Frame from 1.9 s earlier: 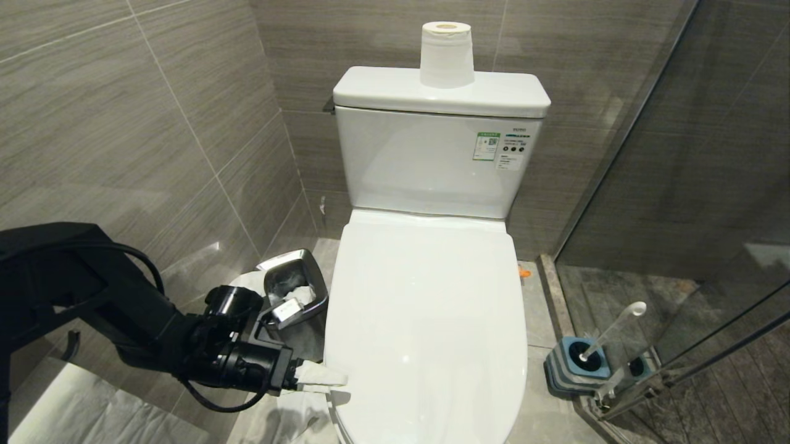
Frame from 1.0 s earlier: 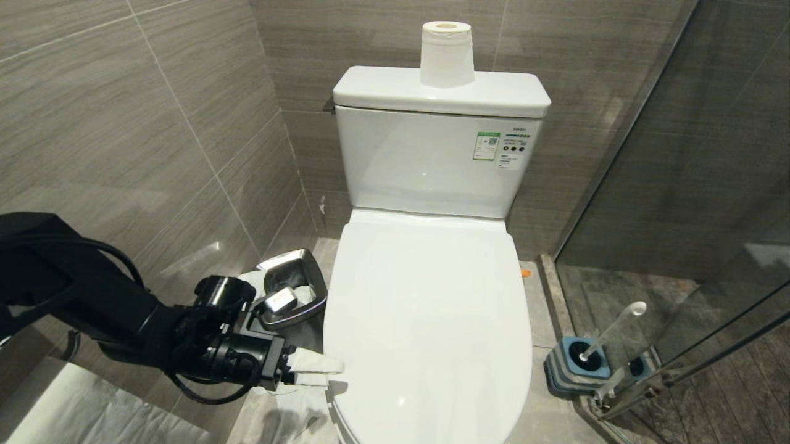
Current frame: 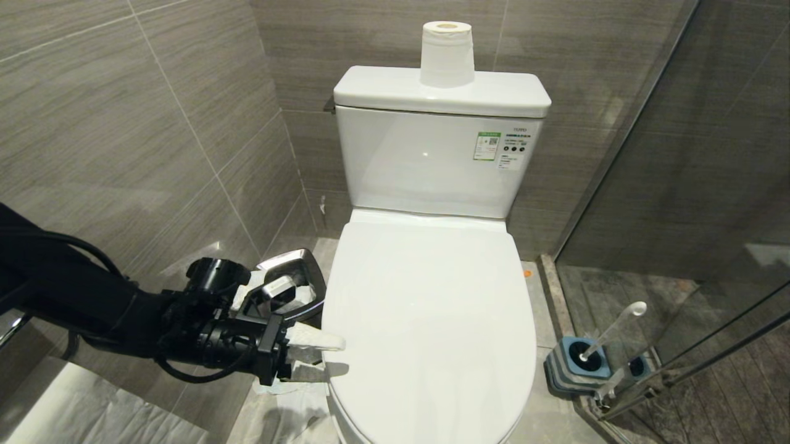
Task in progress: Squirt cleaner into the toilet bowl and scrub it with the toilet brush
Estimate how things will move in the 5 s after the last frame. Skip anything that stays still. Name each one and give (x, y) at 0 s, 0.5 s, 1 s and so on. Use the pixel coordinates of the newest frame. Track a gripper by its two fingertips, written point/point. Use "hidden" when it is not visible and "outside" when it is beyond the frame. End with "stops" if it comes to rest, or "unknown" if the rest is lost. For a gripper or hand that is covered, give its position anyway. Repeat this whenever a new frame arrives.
white toilet lid: (430, 334) (430, 330) (431, 323) (432, 312) (433, 286) (435, 270) (436, 254) (437, 237) (438, 218) (439, 201) (439, 191)
white toilet seat: (430, 340) (430, 338) (431, 332) (432, 320) (433, 297) (435, 282) (436, 266) (437, 248) (438, 227) (439, 208) (439, 199)
robot's left gripper: (337, 370)/(347, 342) (338, 353)/(347, 326) (341, 335)/(349, 305) (338, 314)/(344, 282) (338, 286)/(343, 251) (340, 264)/(344, 233) (340, 259)/(343, 228) (354, 243)/(356, 197) (357, 226)/(359, 174) (358, 205)/(357, 146) (358, 189)/(357, 125)

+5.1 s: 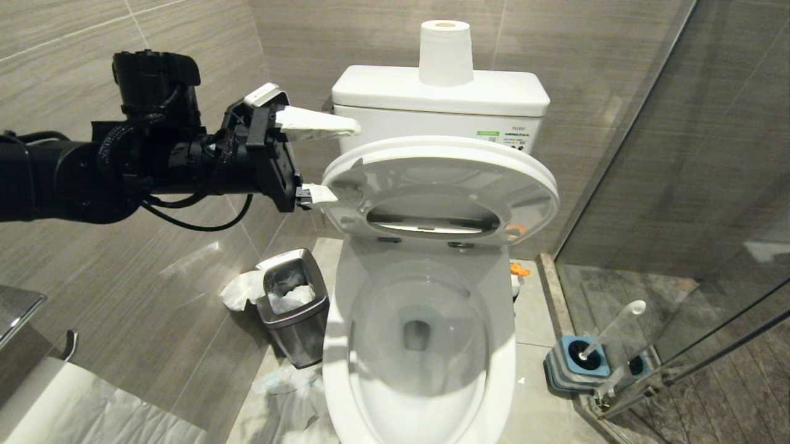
white toilet lid: (439, 190) (441, 186) (441, 176) (441, 164) (441, 158) (441, 150) (441, 141) (441, 133) (441, 127) stops
white toilet seat: (439, 197) (441, 194) (441, 184) (441, 172) (441, 167) (441, 157) (441, 148) (441, 139) (441, 133) stops
robot's left gripper: (359, 186)/(357, 121) (362, 180)/(360, 113) (364, 161)/(359, 92) (368, 140)/(361, 75) (374, 138)/(368, 87) (381, 123)/(376, 77) (384, 111)/(382, 87) (374, 106)/(383, 102) (374, 109)/(397, 95) (384, 104)/(418, 88) (381, 97)/(421, 78)

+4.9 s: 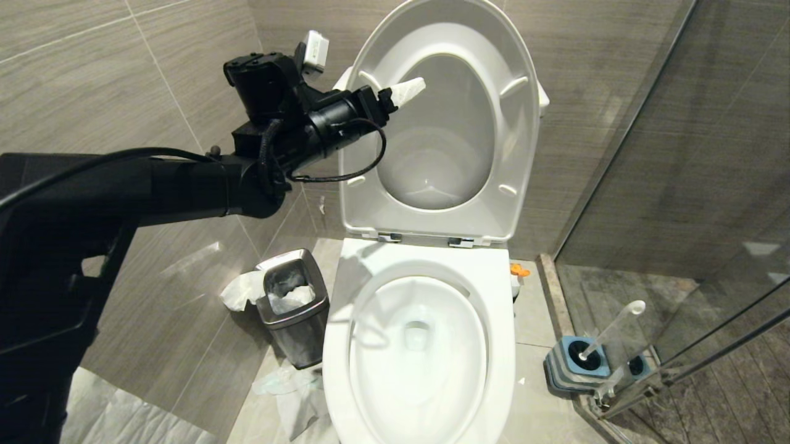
robot's left gripper: (382, 98)/(421, 78) (381, 112)/(421, 97) (382, 124)/(421, 112) (383, 133)/(420, 120) (374, 132)/(409, 118) (342, 121)/(375, 104) (320, 119)/(350, 97) (317, 95)/(331, 74) (324, 79)/(325, 78) (342, 111)/(343, 111) (356, 137)/(357, 137)

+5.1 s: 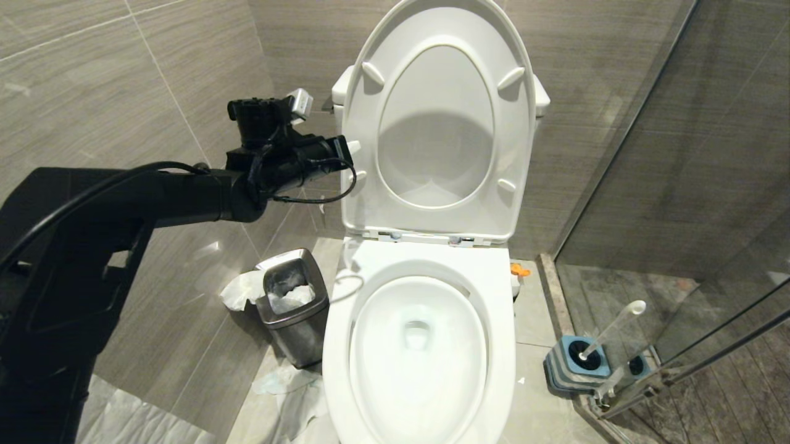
white toilet lid: (438, 122) (438, 122) (438, 122) (438, 122) (438, 122) (438, 122) (438, 120) (440, 107) (442, 97) (442, 96) (441, 105)
white toilet seat: (437, 126) (437, 126) (437, 126) (437, 126) (437, 126) (437, 126) (437, 124) (439, 111) (440, 101) (441, 99) (439, 109)
robot's left gripper: (357, 141)/(358, 140) (362, 158)/(363, 158) (370, 175)/(371, 175) (365, 174)/(366, 174) (345, 156)/(345, 156) (344, 158)/(345, 158) (340, 159)/(341, 159) (338, 158)/(339, 158) (339, 148)/(339, 148) (324, 134)/(325, 134) (318, 129)/(319, 129)

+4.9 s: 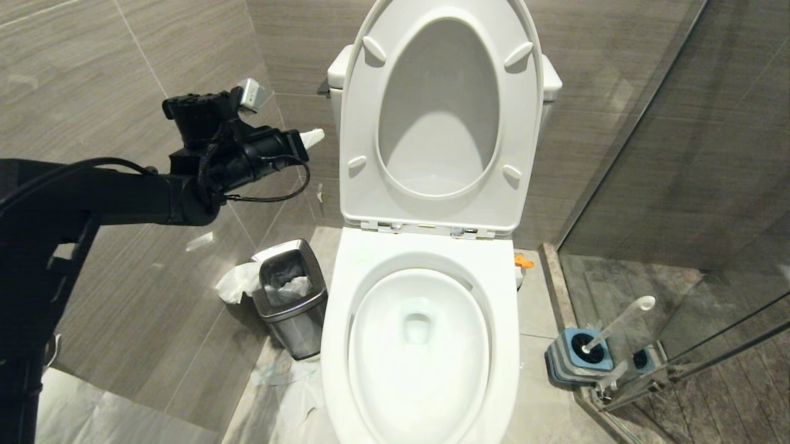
robot's left gripper: (320, 130)/(320, 130) (307, 132)/(308, 132) (255, 140)/(256, 140) (191, 152)/(192, 152) (153, 149)/(155, 148) (15, 130)/(18, 130) outside outside outside outside outside

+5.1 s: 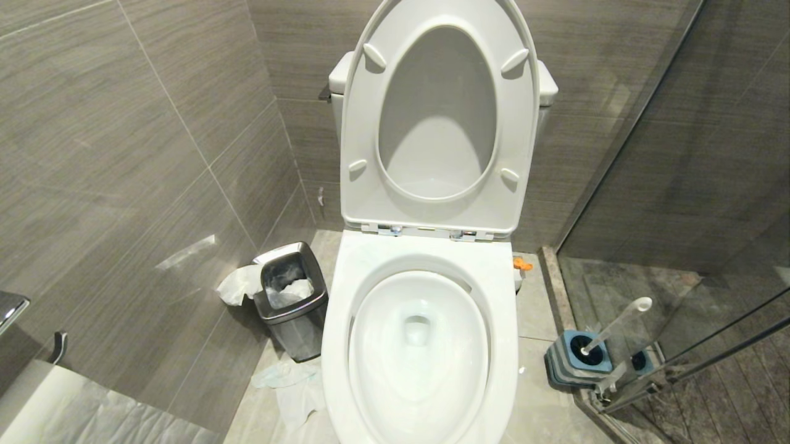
white toilet lid: (439, 109) (439, 109) (439, 109) (439, 109) (439, 109) (439, 109) (439, 109) (439, 109) (439, 109) (442, 95) (446, 76)
white toilet seat: (438, 112) (438, 112) (438, 112) (438, 112) (438, 112) (438, 112) (438, 112) (438, 112) (438, 112) (441, 99) (444, 81)

